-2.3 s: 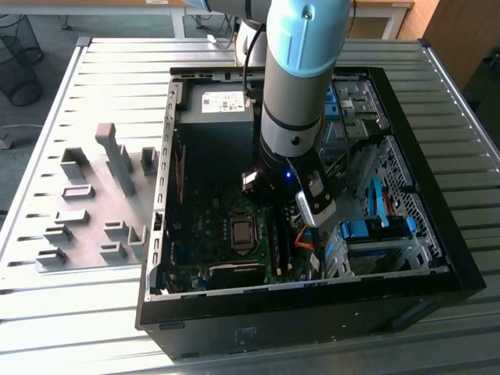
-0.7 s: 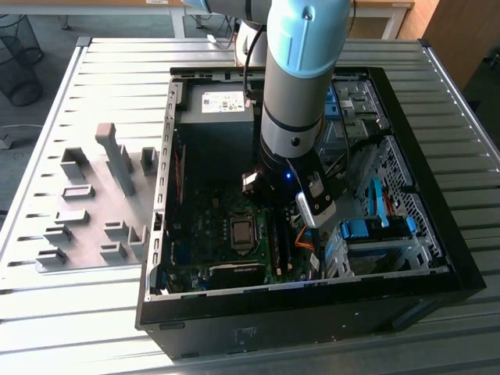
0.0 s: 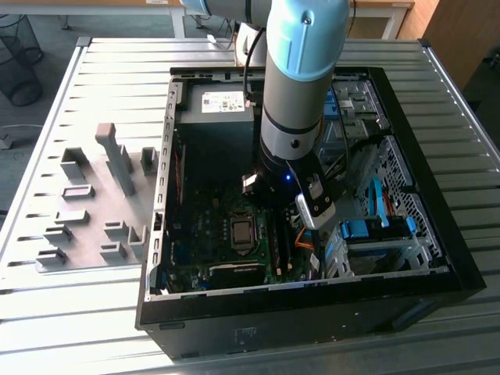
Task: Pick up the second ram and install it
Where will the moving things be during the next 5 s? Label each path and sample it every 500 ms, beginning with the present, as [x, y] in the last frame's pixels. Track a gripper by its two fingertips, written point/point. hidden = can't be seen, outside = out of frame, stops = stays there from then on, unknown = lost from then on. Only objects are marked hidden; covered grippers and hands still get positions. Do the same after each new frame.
robot gripper: [271, 229]/[278, 229] [269, 229]/[280, 229] [268, 228]/[281, 228] [268, 224]/[282, 224] [268, 221]/[282, 221] [269, 217]/[283, 217] [270, 216]/[281, 216] [273, 216]/[279, 216] [273, 217]/[278, 217] stops

